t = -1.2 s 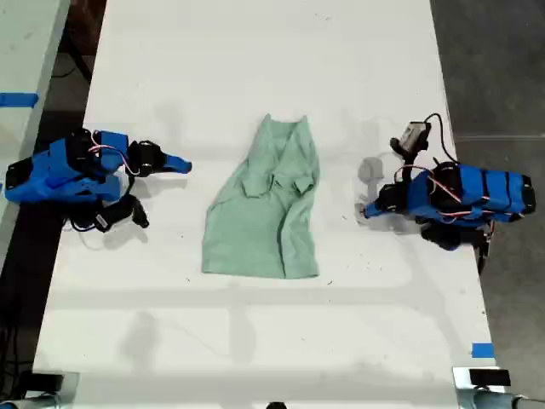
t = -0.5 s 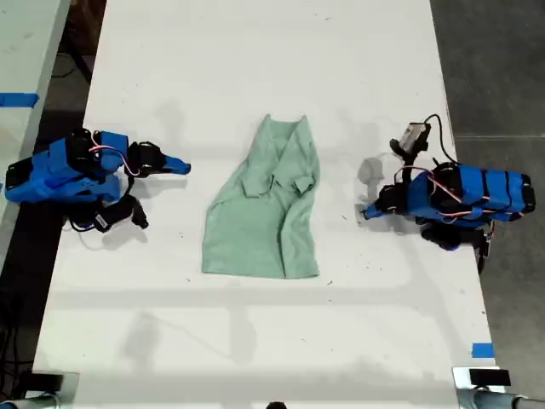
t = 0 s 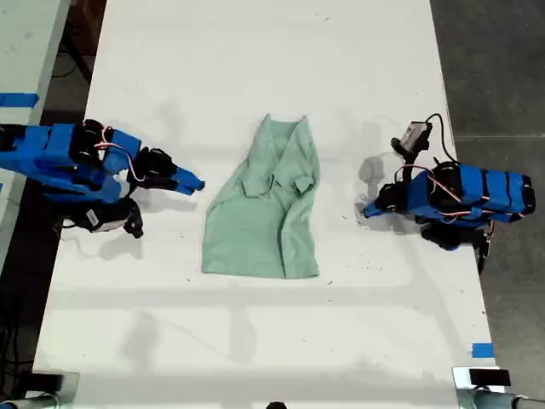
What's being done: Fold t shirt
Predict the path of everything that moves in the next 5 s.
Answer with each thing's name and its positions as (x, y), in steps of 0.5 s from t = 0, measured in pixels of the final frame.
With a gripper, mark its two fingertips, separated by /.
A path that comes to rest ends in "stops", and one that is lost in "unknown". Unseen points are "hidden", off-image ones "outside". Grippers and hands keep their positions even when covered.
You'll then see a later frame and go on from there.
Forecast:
robot's left gripper: (197, 194)/(202, 193) (200, 223)/(216, 222) (210, 223)/(211, 223) (219, 217)/(219, 217) (237, 219)/(237, 219) (264, 225)/(265, 225) (271, 226)/(284, 228) (221, 186)/(221, 186) (208, 206)/(208, 206) (197, 197)/(197, 197) (194, 194)/(194, 194)

